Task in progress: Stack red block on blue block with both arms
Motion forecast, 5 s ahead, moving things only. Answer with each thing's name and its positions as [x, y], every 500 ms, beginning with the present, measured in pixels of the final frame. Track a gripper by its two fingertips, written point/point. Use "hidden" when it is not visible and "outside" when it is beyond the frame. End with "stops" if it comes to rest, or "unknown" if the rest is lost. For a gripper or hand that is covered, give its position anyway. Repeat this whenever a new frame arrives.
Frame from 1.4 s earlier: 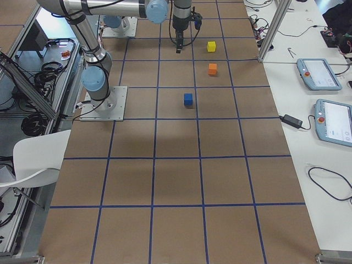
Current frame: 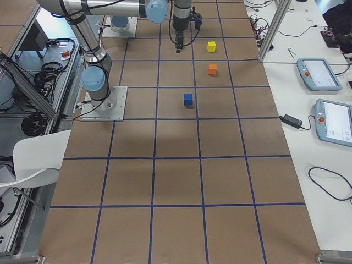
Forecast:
red block: hidden hidden hidden hidden hidden [197, 32] [197, 40] [196, 51] [196, 57] stops
robot's left gripper: [182, 5]/[182, 11] [183, 13]/[182, 19] [184, 16]/[184, 21] [186, 14]/[185, 18] [190, 14]/[189, 18] [196, 22]/[197, 26] [197, 41]/[198, 46] [195, 52]/[196, 56] [197, 48]/[197, 57] [202, 25]/[203, 33] outside/[198, 3]

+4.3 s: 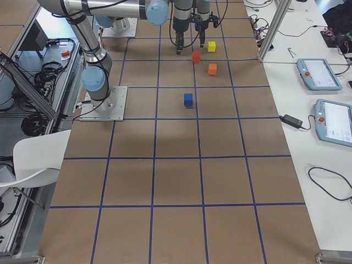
robot's left gripper: [201, 35]/[202, 43] [201, 5]/[201, 12] outside outside outside stops
robot's right gripper: [178, 43]/[178, 54] [178, 46]/[179, 57] [188, 48]/[190, 59] [196, 43]/[199, 53] [198, 43]/[200, 53] [196, 44]/[197, 54] [195, 48]/[196, 57] [194, 50]/[195, 60] [194, 54]/[195, 60] [198, 48]/[198, 54] [199, 45]/[199, 51]

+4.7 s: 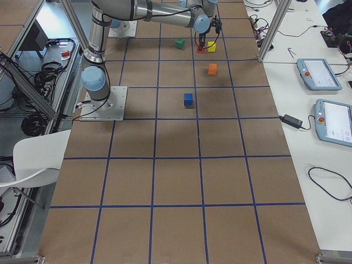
red block: [201, 48] [199, 56] [197, 67] [193, 85] [190, 89] [188, 92] stops
robot's right gripper: [199, 45]/[199, 51] [197, 48]/[198, 54] [195, 63]/[196, 69] [192, 80]/[192, 87] [189, 89]/[190, 96] [188, 90]/[188, 96] [187, 90]/[187, 97] [186, 89]/[187, 97] [188, 84]/[189, 96] [193, 66]/[195, 78] [194, 47]/[197, 58]

